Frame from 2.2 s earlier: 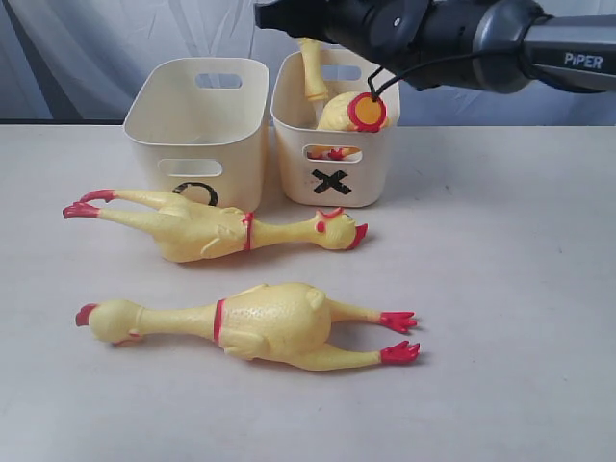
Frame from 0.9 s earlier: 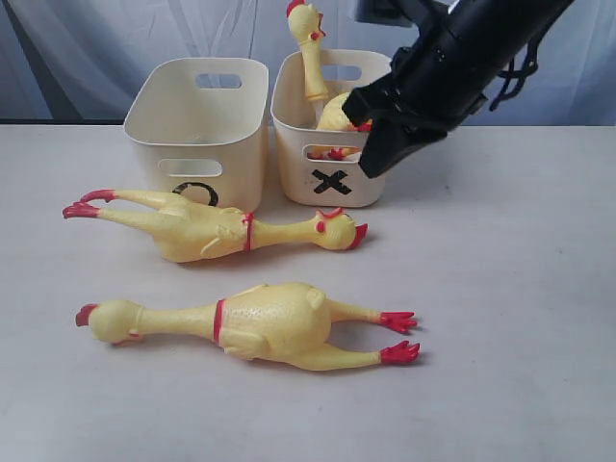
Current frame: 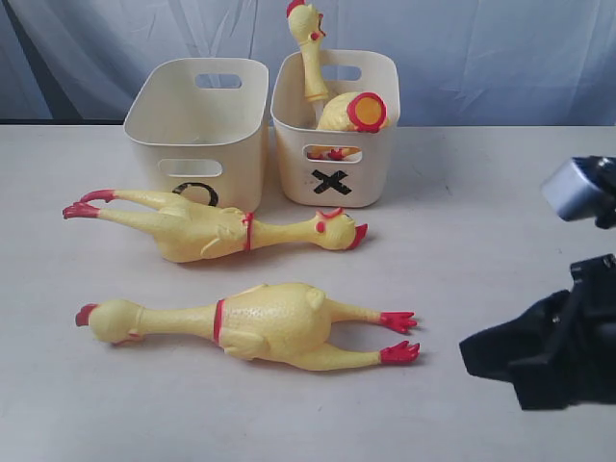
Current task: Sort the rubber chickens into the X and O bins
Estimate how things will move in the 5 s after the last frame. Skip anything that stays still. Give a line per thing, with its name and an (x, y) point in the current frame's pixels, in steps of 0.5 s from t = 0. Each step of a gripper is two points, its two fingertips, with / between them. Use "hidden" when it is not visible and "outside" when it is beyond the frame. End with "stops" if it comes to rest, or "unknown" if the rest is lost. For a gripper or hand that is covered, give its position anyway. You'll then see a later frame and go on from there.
robot's left gripper: outside outside outside outside outside (19, 135)/(81, 163) (118, 157)/(137, 223) (147, 206)/(142, 262) (158, 212)/(151, 263) (160, 211)/(156, 250) (160, 221)/(159, 231)
robot's right gripper: (457, 351)/(457, 351) (481, 396)/(481, 396) (481, 402)/(481, 402) stops

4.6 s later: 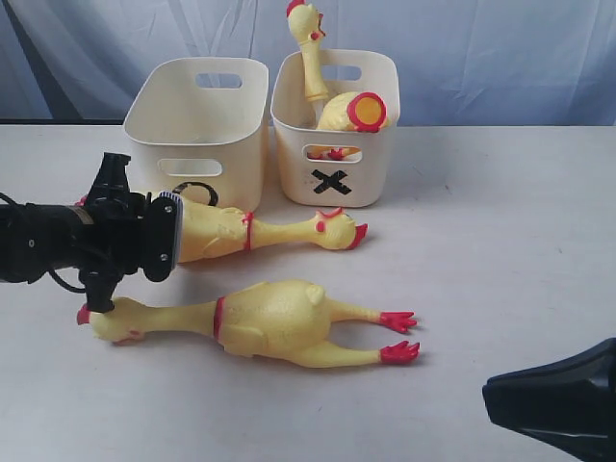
yellow rubber chicken: (214, 229) (214, 229) (211, 235) (207, 241) (204, 226) (199, 156) (186, 61) (195, 24) (213, 18) (230, 12) (223, 29)
robot's left gripper: (160, 212)/(156, 247) (160, 223)/(159, 231) (157, 228)/(156, 235) (145, 209)/(143, 216) (135, 197)/(136, 205) (125, 153)/(128, 161) (103, 51)/(110, 57) (150, 33)/(156, 37) (187, 22)/(192, 25) (201, 36)/(206, 38) (201, 69)/(206, 70)

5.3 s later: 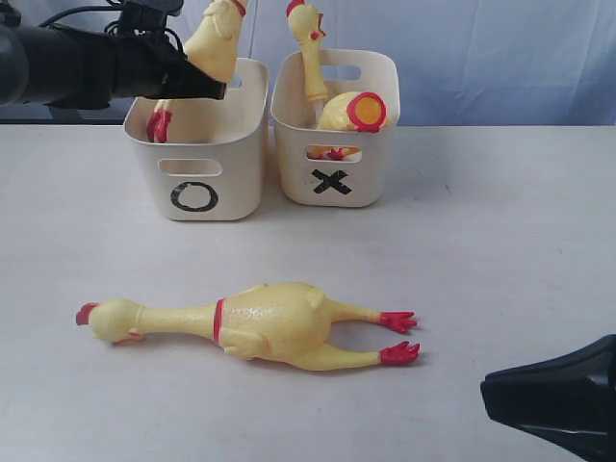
yellow rubber chicken: (218, 41) (217, 60) (217, 82) (226, 95) (232, 106) (229, 111) stops
robot's left gripper: (188, 67)/(193, 68) (188, 93)/(192, 94) (187, 117)/(192, 119) (196, 120)/(201, 121) (186, 116)/(210, 125) (168, 107)/(200, 118) (148, 43)/(184, 52) (116, 41)/(156, 53) (134, 91)/(171, 112) (178, 192)/(197, 228) (200, 281)/(198, 324)

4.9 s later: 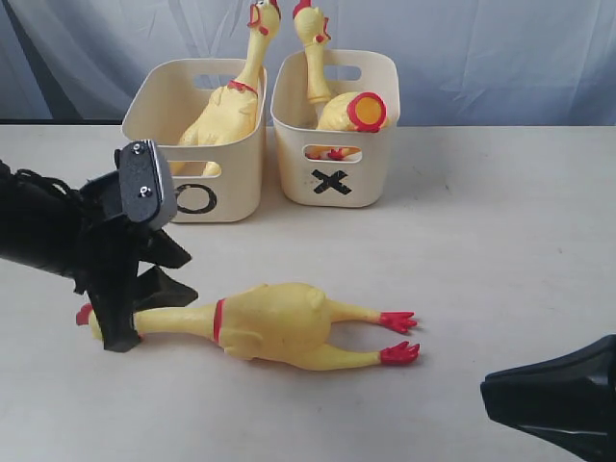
yellow rubber chicken: (256, 325) (256, 325) (256, 325) (256, 314) (291, 325) (308, 271) (267, 173) (212, 104) (169, 64) (126, 25) (127, 22)
robot's left gripper: (194, 263)/(200, 302) (208, 293)/(200, 350) (206, 307)/(200, 359) (206, 312)/(206, 333) (230, 338)/(228, 358) (251, 303)/(254, 321) (247, 231)/(255, 242) (185, 140)/(195, 141) (158, 95)/(163, 81) (131, 51)/(134, 32) (198, 92)/(202, 74)

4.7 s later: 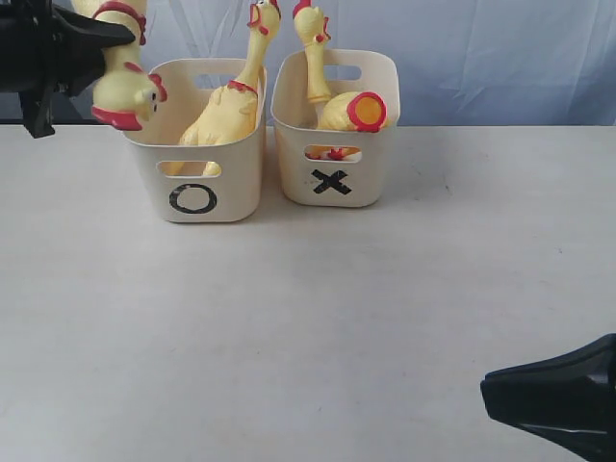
yellow rubber chicken: (109, 10) (139, 30) (169, 50) (184, 53) (185, 57) (174, 62) (160, 68) (159, 86) (161, 93) stops
robot's left gripper: (137, 54)/(140, 34) (201, 108)/(204, 89) (193, 77)/(195, 58) (204, 72)/(205, 51) (202, 79)/(204, 59) (166, 61)/(166, 41) (172, 79)/(173, 60) (176, 105)/(178, 87) (179, 111)/(180, 93) (178, 112)/(180, 94) (178, 105)/(179, 89)

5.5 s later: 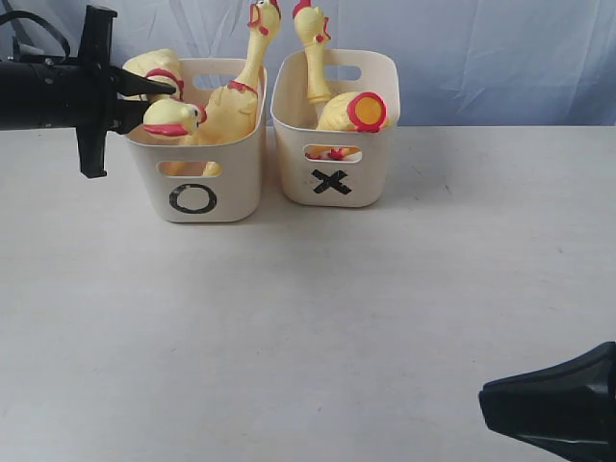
yellow rubber chicken: (161, 89) (166, 84) (195, 123) stops
robot's left gripper: (178, 105)/(180, 88) (183, 103)/(185, 85) (179, 119)/(186, 64) (179, 116)/(186, 63) (162, 43)/(162, 43) (75, 23)/(76, 23) outside outside outside outside outside
robot's right gripper: (475, 406)/(475, 406) (475, 406)/(475, 406) (475, 406)/(475, 406) (475, 406)/(475, 406) (475, 406)/(475, 406) (475, 405)/(475, 405) (475, 403)/(475, 403) (476, 402)/(476, 402) (568, 341)/(568, 341) outside outside

